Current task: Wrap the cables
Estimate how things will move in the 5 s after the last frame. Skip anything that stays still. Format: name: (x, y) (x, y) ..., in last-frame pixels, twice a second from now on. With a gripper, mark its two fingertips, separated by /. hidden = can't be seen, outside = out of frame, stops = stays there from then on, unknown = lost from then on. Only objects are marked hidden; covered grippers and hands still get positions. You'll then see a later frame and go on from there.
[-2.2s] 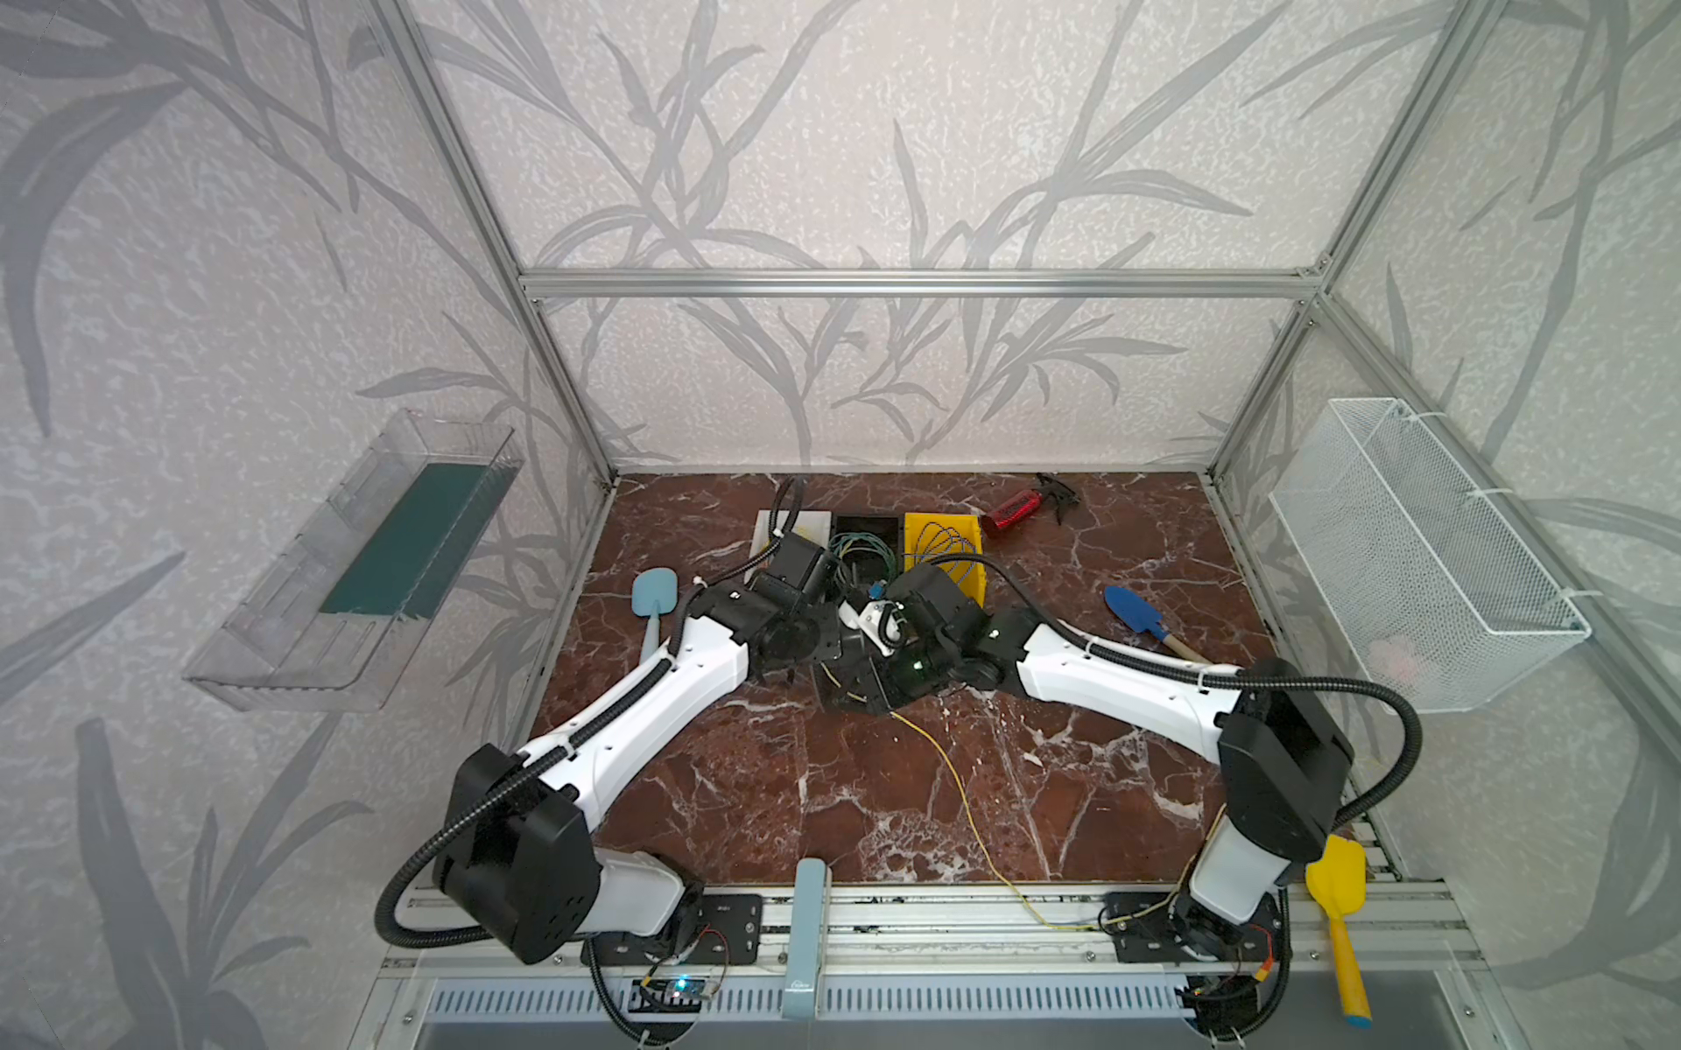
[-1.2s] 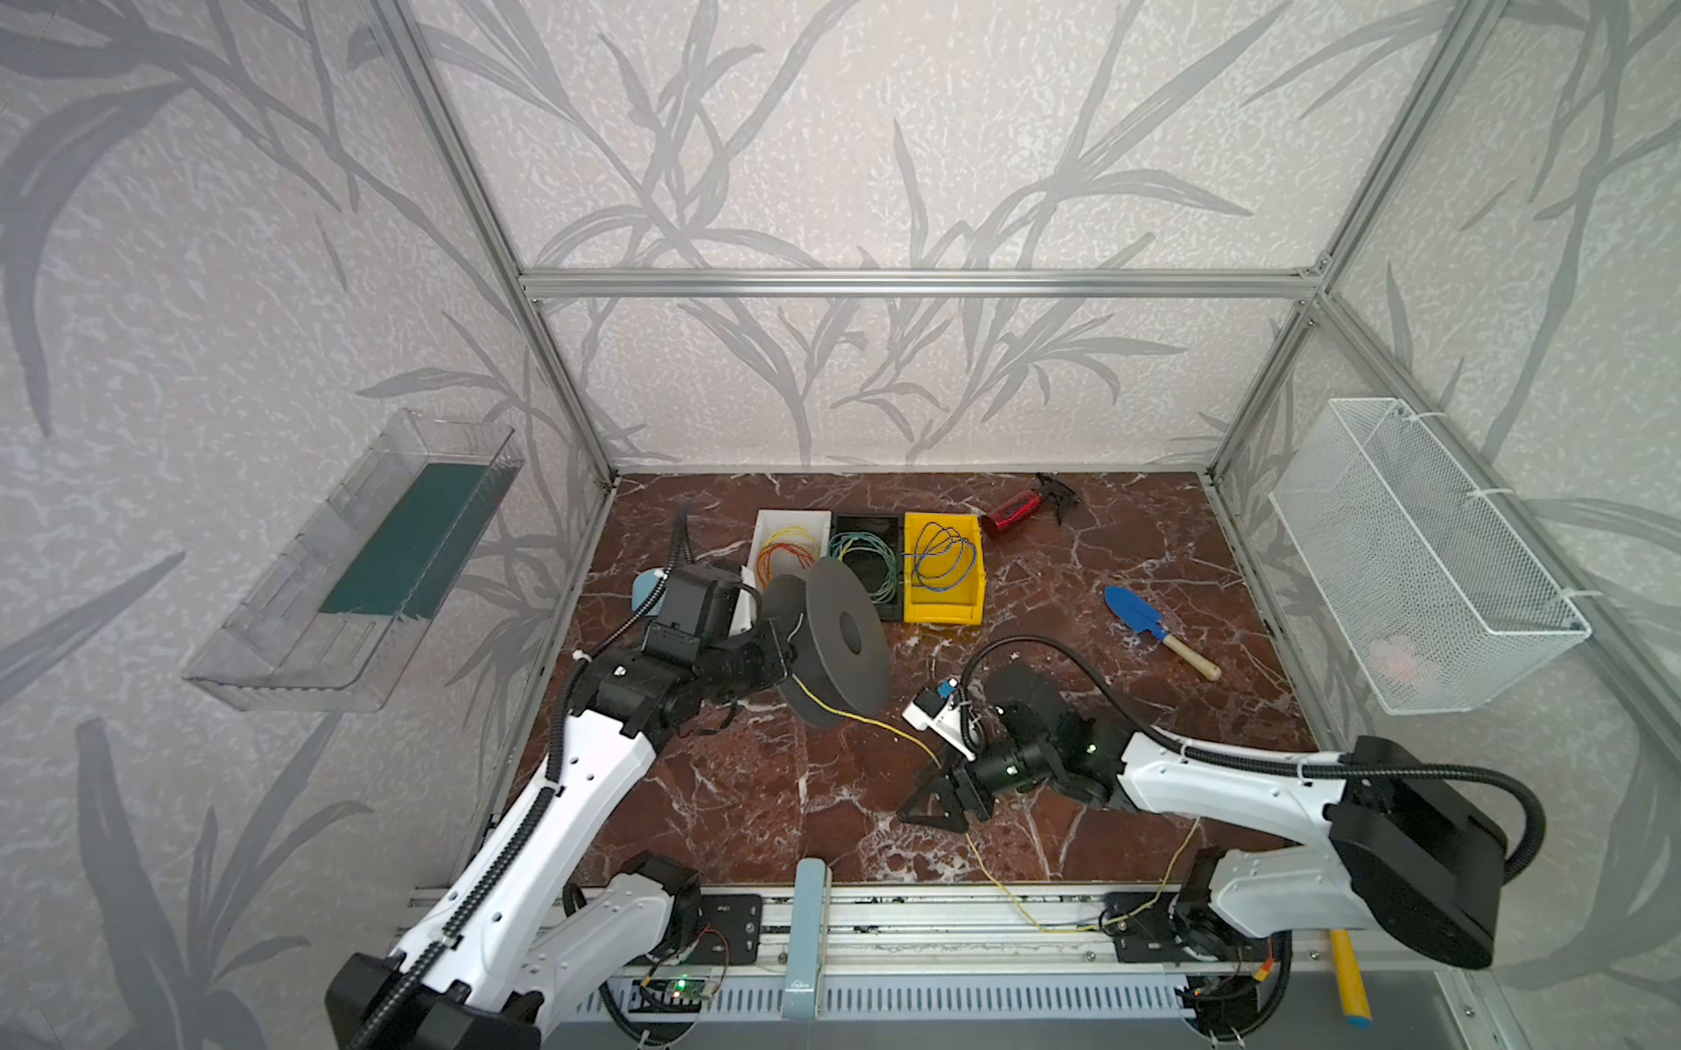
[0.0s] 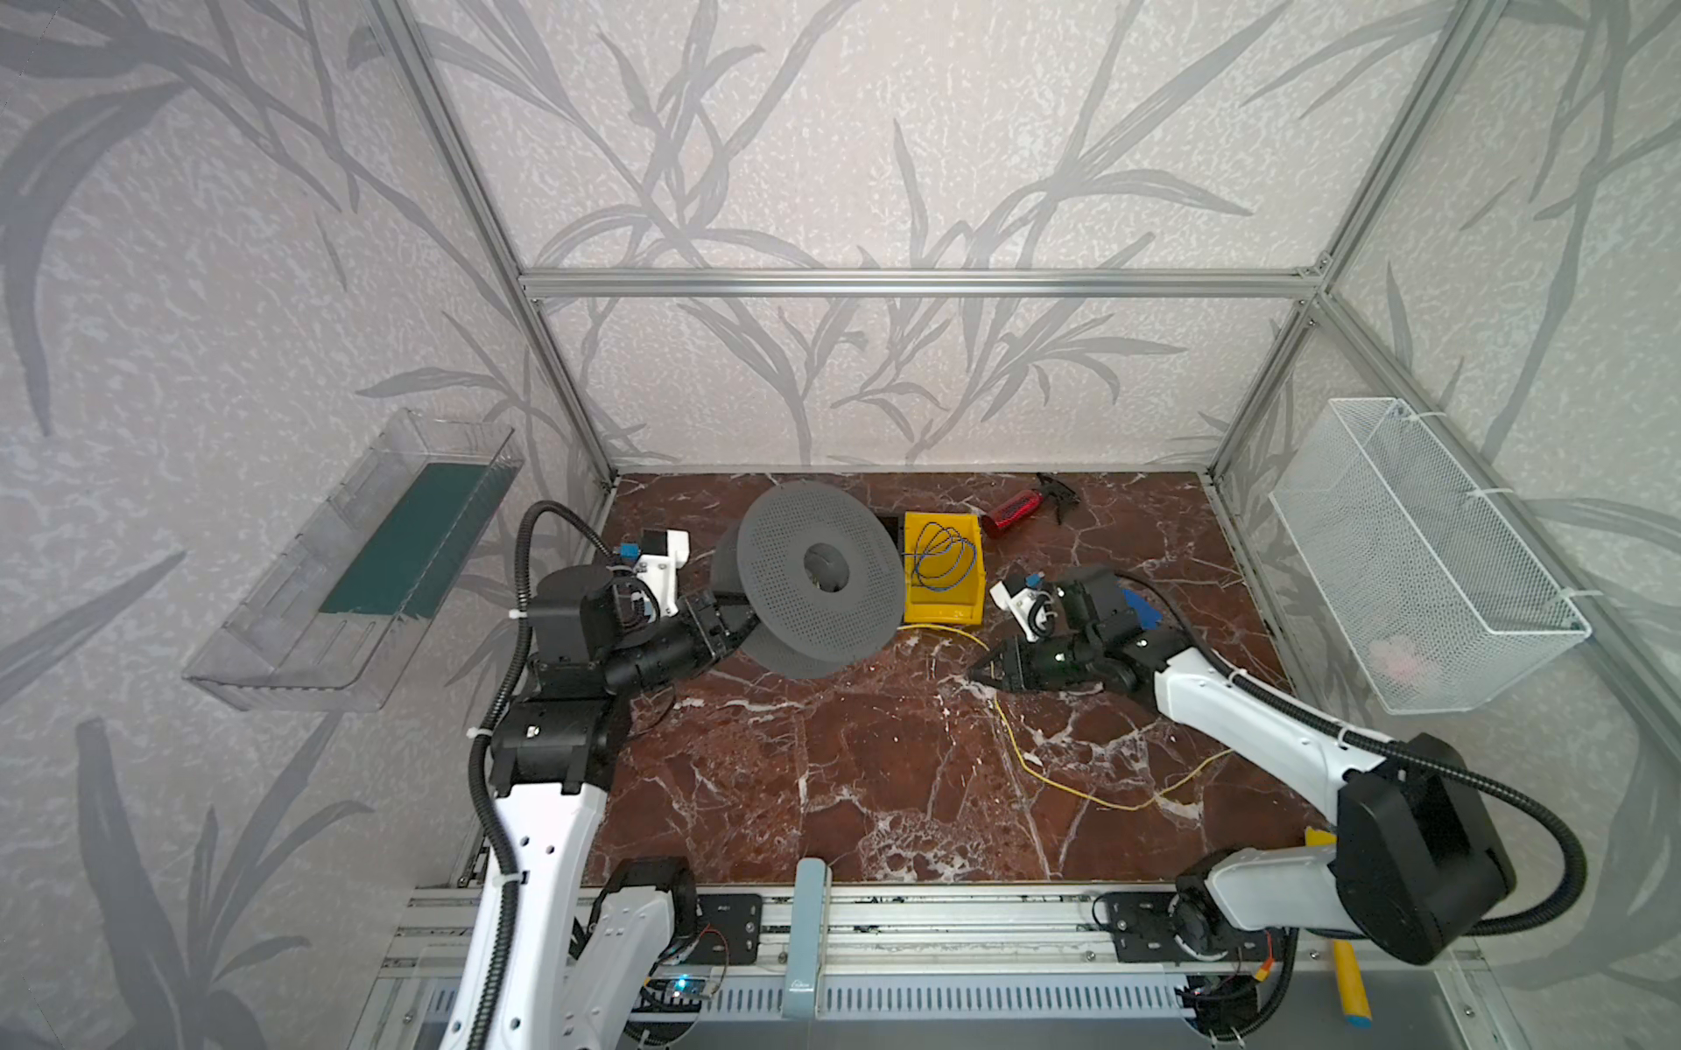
grey cable spool: (806, 580) (846, 666) (858, 665) (857, 613) (859, 585) (850, 560) (844, 558) (844, 557) (829, 564) (835, 628) (862, 667)
yellow cable: (1017, 751) (1029, 717) (1045, 702) (1070, 762) (1068, 812) (1012, 783) (957, 783) (954, 791) (987, 752) (1043, 669) (1048, 670)
robot's left gripper: (766, 602)/(767, 602) (803, 690)/(805, 690) (833, 680)/(835, 681) (837, 608)/(839, 608) (835, 575)/(836, 575) (809, 563)/(810, 562) (806, 579)/(807, 578) (805, 566)/(806, 566) (778, 567)/(779, 566) (780, 665)/(781, 665) (825, 692)/(827, 693)
robot's right gripper: (972, 674)/(973, 674) (977, 642)/(979, 642) (950, 592)/(950, 593) (892, 598)/(893, 599) (885, 717)/(890, 713) (931, 790)/(932, 789) (926, 807)/(927, 805) (930, 843)/(937, 834) (964, 778)/(965, 777) (980, 639)/(981, 639) (941, 569)/(942, 569)

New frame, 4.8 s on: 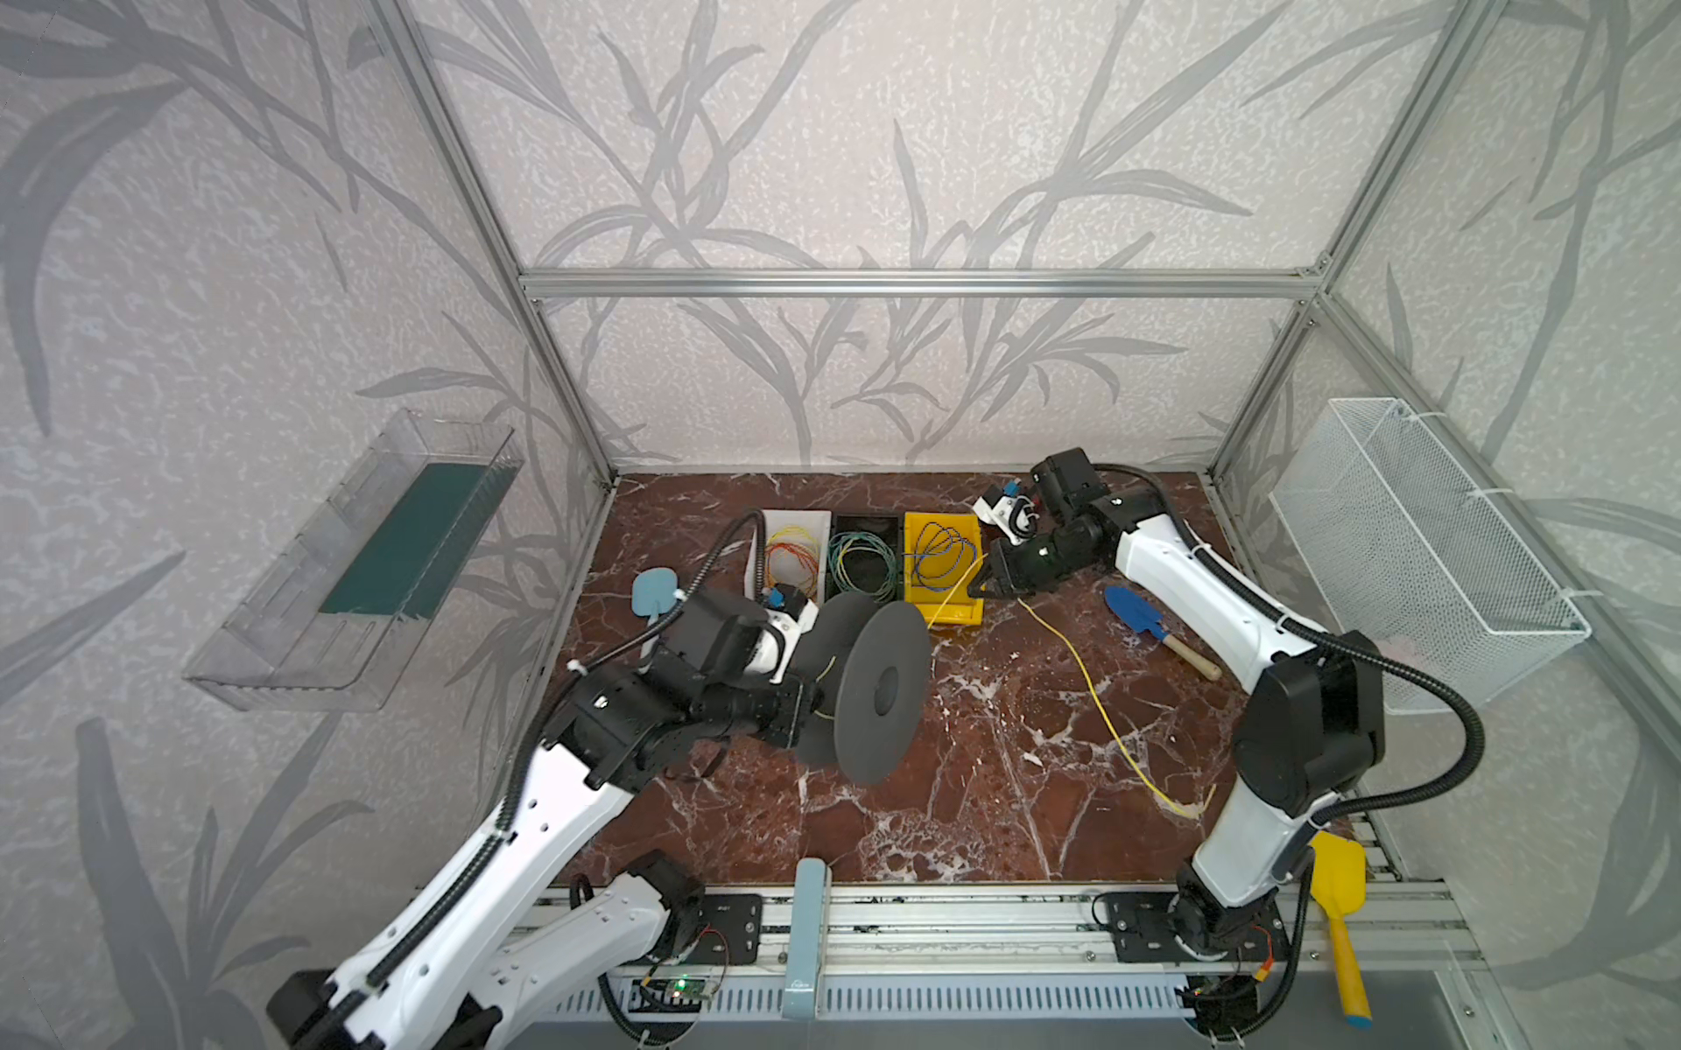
grey cable spool: (862, 685) (862, 640) (859, 592) (850, 544) (848, 548) (858, 584) (854, 562) (842, 579) (865, 602) (855, 640) (857, 592)
yellow cable: (1064, 640) (1024, 713) (983, 757) (942, 697) (928, 691) (922, 693) (925, 682) (957, 622) (952, 589) (963, 576) (943, 608)
robot's left gripper: (820, 701)/(821, 702) (828, 655)/(830, 656) (841, 612)/(843, 612) (835, 574)/(837, 574) (832, 574)/(834, 574) (834, 617)/(835, 616) (828, 597)/(829, 596) (802, 629)/(803, 628) (825, 649)/(827, 650) (791, 658)/(792, 659) (817, 625)/(819, 625)
robot's right gripper: (970, 591)/(971, 591) (876, 570)/(877, 571) (866, 677)/(867, 677) (920, 787)/(921, 786) (930, 836)/(930, 834) (937, 837)/(939, 835) (955, 837)/(956, 836) (962, 695)/(963, 694) (952, 629)/(952, 630) (970, 612)/(971, 612) (914, 578)/(914, 578)

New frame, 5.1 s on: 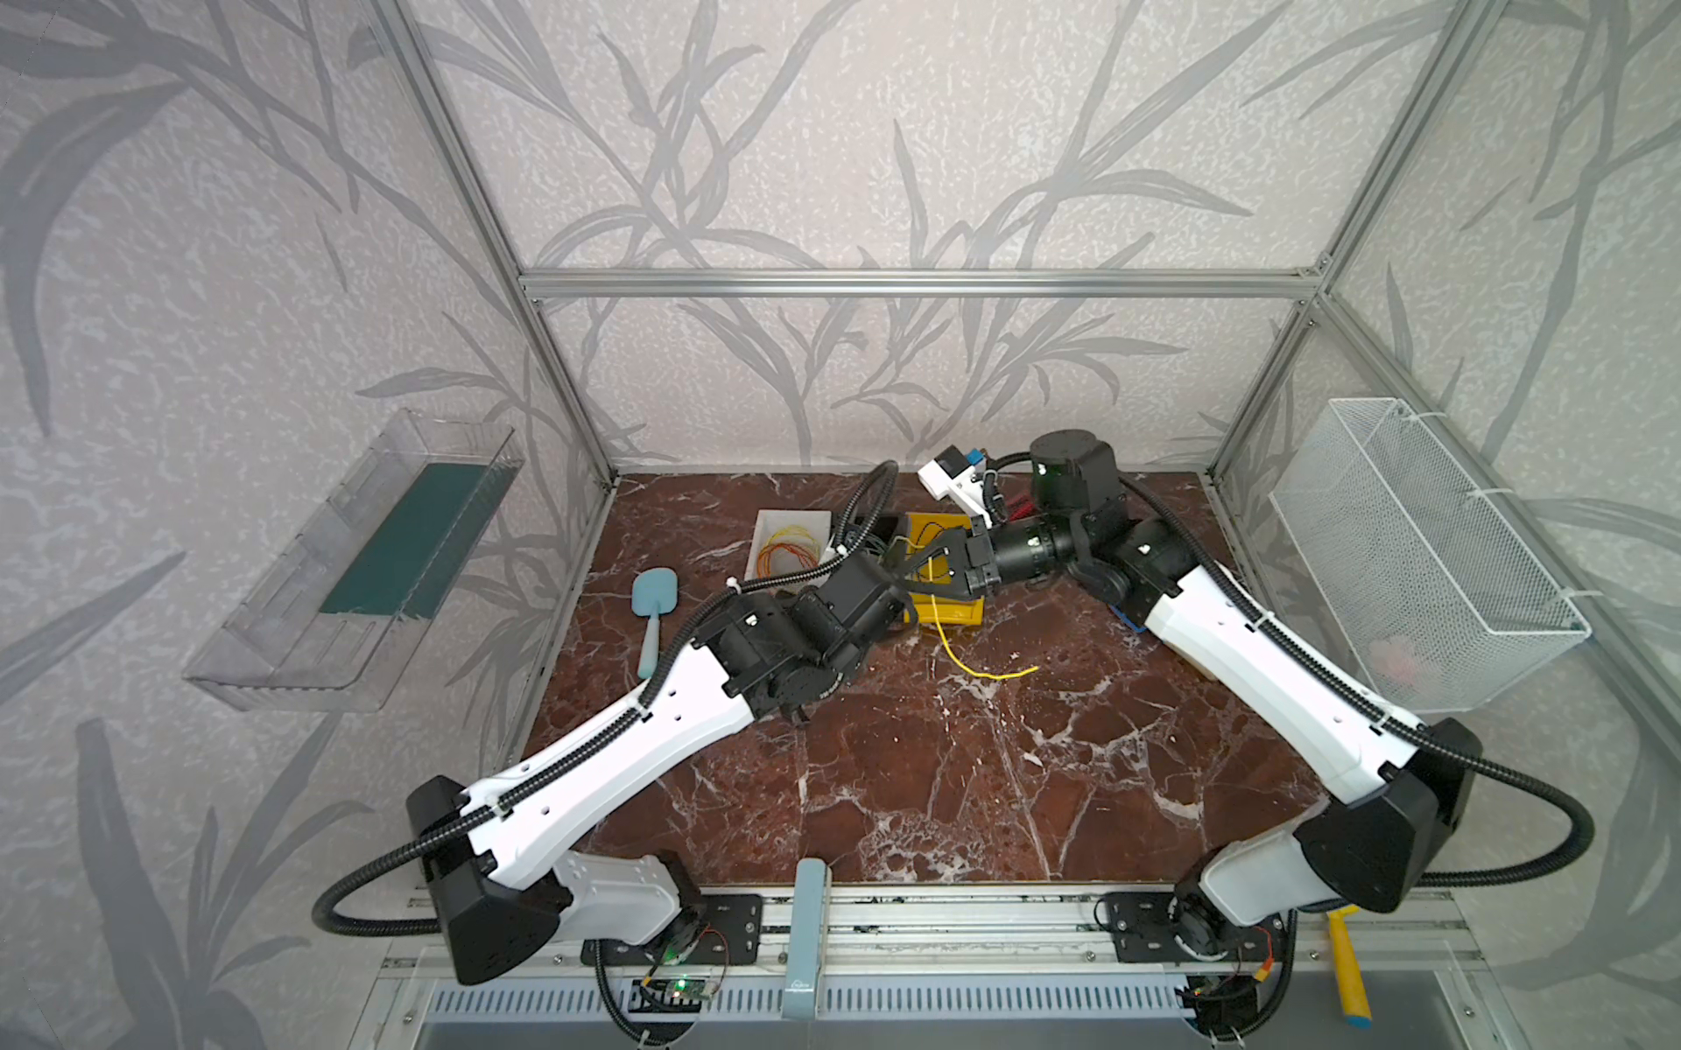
grey cable spool: (859, 577) (870, 617) (881, 656) (893, 669) (876, 661) (854, 635) (868, 652) (888, 676) (898, 705) stops
yellow cable: (938, 617) (930, 655) (922, 693) (919, 714) (894, 689) (878, 665) (892, 656) (904, 641) (922, 640) stops
robot's left gripper: (818, 612)/(819, 613) (869, 603)/(871, 603) (883, 652)/(884, 651) (868, 695)/(869, 694) (861, 710)/(862, 709) (836, 665)/(837, 665) (831, 658)/(832, 657) (856, 678)/(858, 678) (864, 722)/(865, 723) stops
robot's right gripper: (889, 583)/(890, 583) (889, 645)/(889, 645) (914, 688)/(915, 687) (901, 758)/(902, 757) (916, 778)/(917, 776) (944, 854)/(945, 853) (964, 804)/(978, 773) (1026, 575)/(1055, 569) (1018, 551)/(1038, 559) (1003, 532)/(1019, 548) (1004, 525)/(1012, 536)

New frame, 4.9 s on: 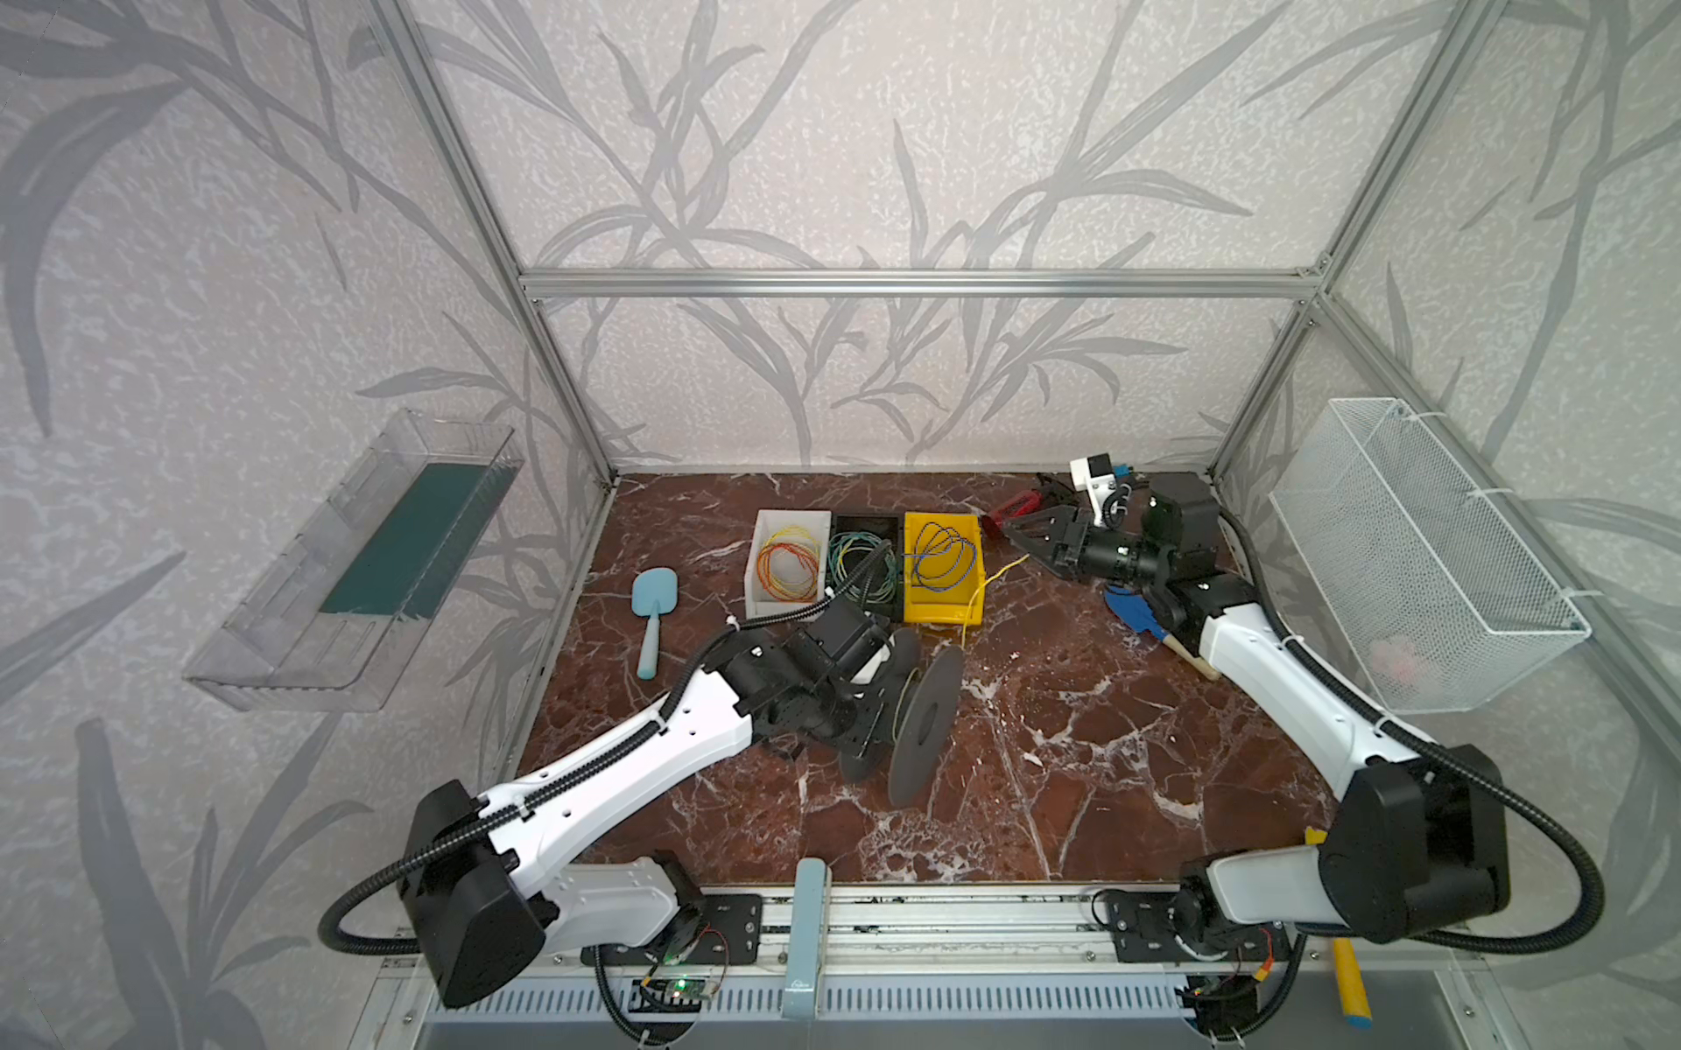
grey cable spool: (901, 717) (898, 711) (898, 711) (896, 711) (896, 642) (906, 550) (902, 561) (930, 626) (947, 667) (961, 732) (968, 754)
yellow cable: (930, 651) (927, 648) (927, 648) (925, 651) (902, 626) (930, 605) (949, 598) (957, 609) (946, 609) hidden hidden
robot's left gripper: (867, 730)/(868, 731) (867, 725)/(869, 726) (866, 726)/(867, 727) (863, 725)/(864, 725) (866, 676)/(867, 676) (889, 582)/(890, 581) (865, 597)/(865, 597) (876, 669)/(877, 669) (899, 684)/(900, 685) (904, 731)/(905, 731) (915, 746)/(916, 747)
robot's right gripper: (1004, 525)/(1012, 537) (995, 532)/(1001, 544) (992, 535)/(995, 541) (987, 541)/(988, 542) (919, 563)/(919, 563) (986, 708)/(986, 708) (1051, 631)/(1051, 631) (1021, 516)/(1022, 517) (930, 547)/(930, 548) (931, 652)/(931, 652) (918, 681)/(918, 681)

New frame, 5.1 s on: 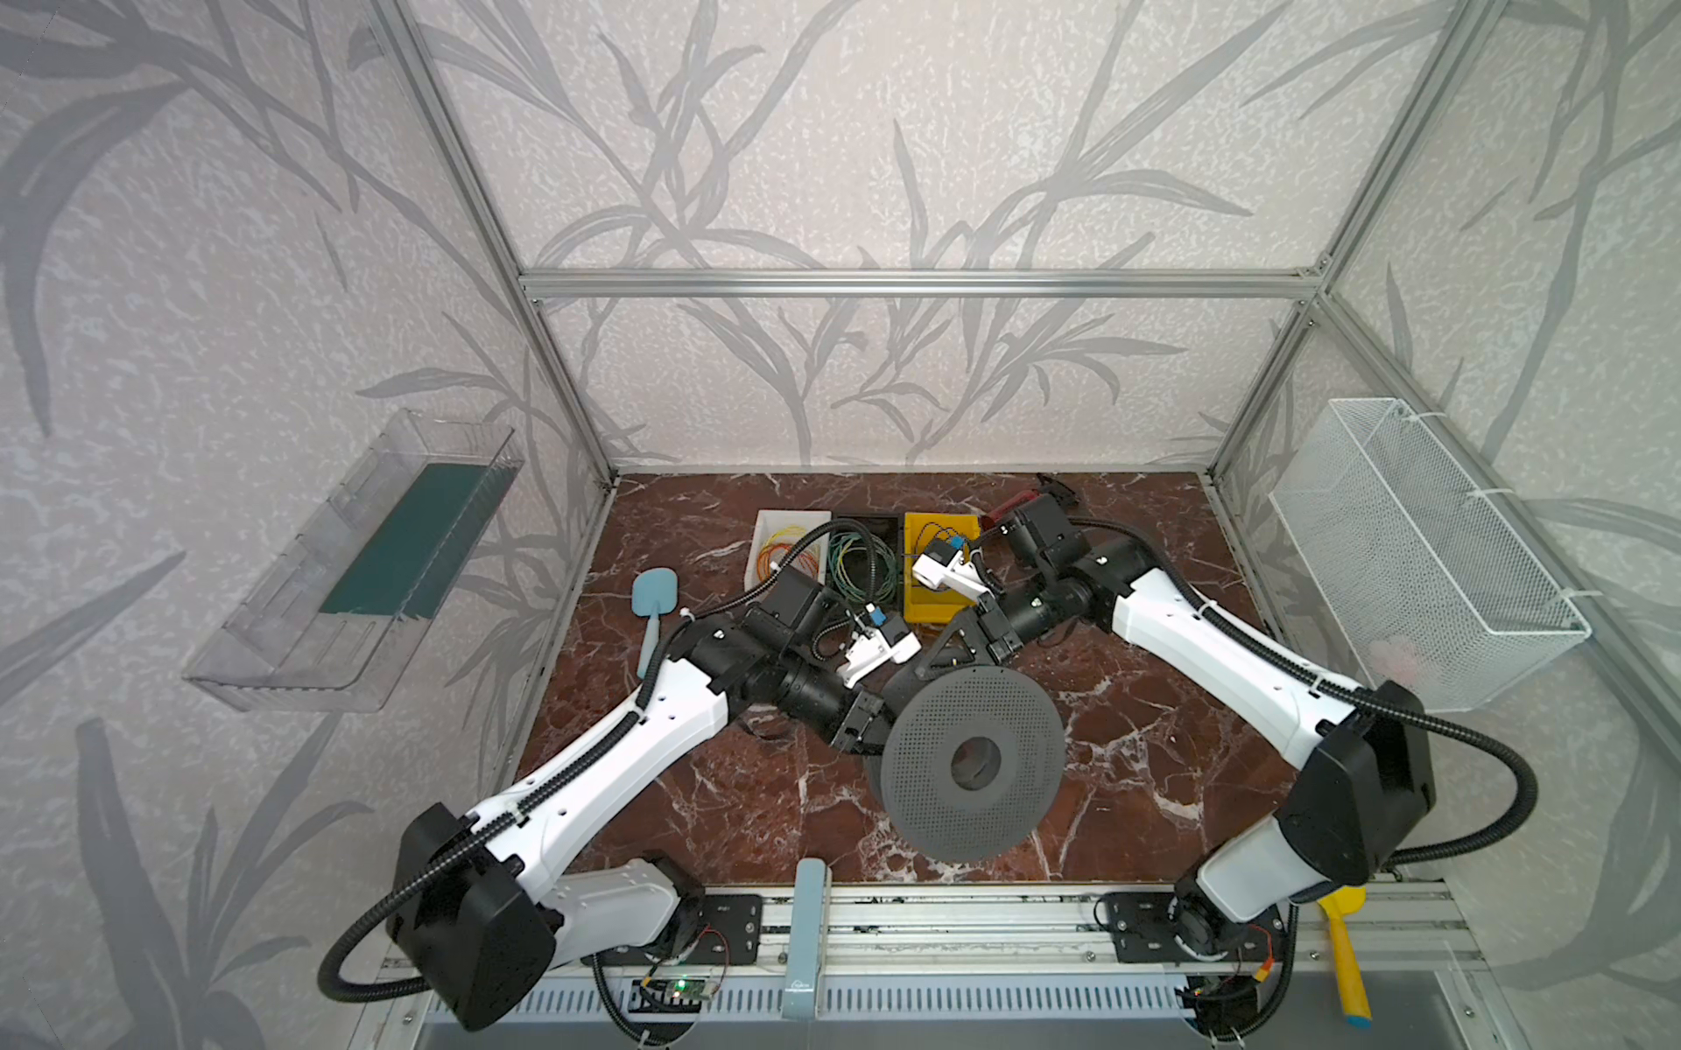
grey cable spool: (969, 756) (969, 764) (953, 730) (930, 684) (918, 666) (922, 690) (935, 709) stops
robot's left gripper: (912, 744)/(912, 745) (913, 734)/(914, 735) (896, 688)/(897, 688) (881, 650)/(882, 650) (882, 676)/(883, 675) (891, 690)/(892, 689) (832, 722)/(859, 710) (744, 668)/(809, 655) (659, 644)/(725, 633) (645, 636)/(708, 621) (649, 618)/(712, 604)
robot's right gripper: (915, 679)/(915, 679) (919, 686)/(919, 686) (974, 622)/(973, 618) (1047, 564)/(1060, 555) (1043, 620)/(1072, 620) (1039, 617)/(1094, 608) (1041, 611)/(1098, 599) (1041, 595)/(1104, 575) (1081, 611)/(1147, 601) stops

